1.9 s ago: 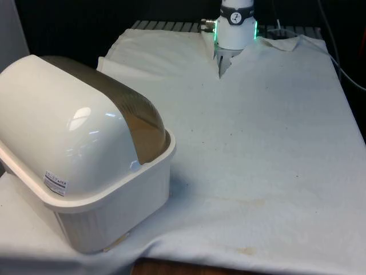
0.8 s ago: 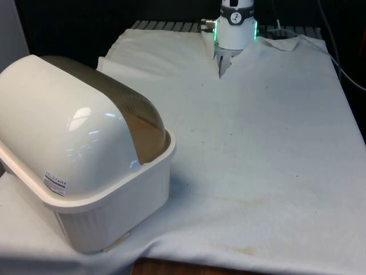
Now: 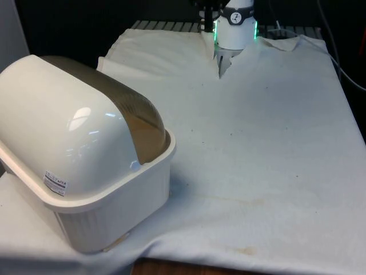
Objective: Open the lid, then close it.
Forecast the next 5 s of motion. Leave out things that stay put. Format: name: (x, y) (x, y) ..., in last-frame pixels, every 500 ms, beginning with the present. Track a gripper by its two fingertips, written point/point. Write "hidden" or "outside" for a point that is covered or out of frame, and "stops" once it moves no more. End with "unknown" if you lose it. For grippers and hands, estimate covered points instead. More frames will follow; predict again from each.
black robot gripper: (208, 32)/(210, 32) (187, 52)/(189, 52) (171, 66)/(173, 66) (160, 78)/(163, 78) (152, 84)/(155, 85) (146, 91)/(148, 91) (141, 102)/(143, 103) (135, 105)/(137, 106) (133, 103)/(135, 104) (129, 104)/(131, 105) (125, 101)/(127, 102)

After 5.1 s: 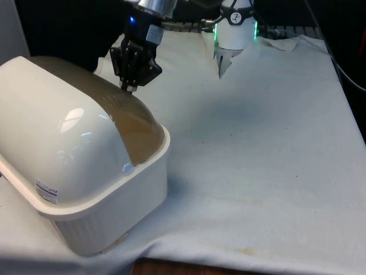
brown translucent lid: (106, 100) (105, 99) (104, 97) (103, 95) (102, 93) (102, 93) (102, 93) (102, 93) (99, 93) (93, 92) (86, 92)
black robot gripper: (124, 100)/(126, 101) (119, 91)/(121, 92) (114, 87)/(116, 88) (107, 77)/(109, 78) (100, 68)/(102, 69) (94, 57)/(97, 58) (111, 62)/(113, 64) (115, 71)/(117, 73) (105, 76)/(107, 77) (93, 75)/(94, 76) (81, 73)/(82, 74)

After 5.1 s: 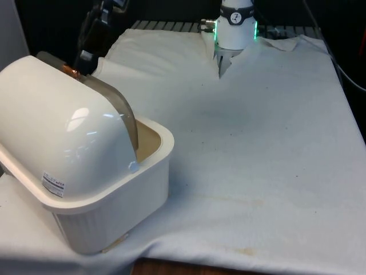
brown translucent lid: (85, 92) (83, 92) (83, 92) (84, 93) (88, 93) (94, 92) (101, 94) (106, 97) (109, 99) (111, 100) (112, 100)
black robot gripper: (78, 72)/(80, 73) (78, 58)/(80, 59) (74, 62)/(76, 63) (70, 69)/(72, 71) (74, 74)/(75, 75) (83, 76)/(84, 77) (95, 77)/(96, 78) (108, 80)/(109, 82) (117, 84)/(117, 86) (135, 81)/(134, 83) (155, 74)/(154, 76)

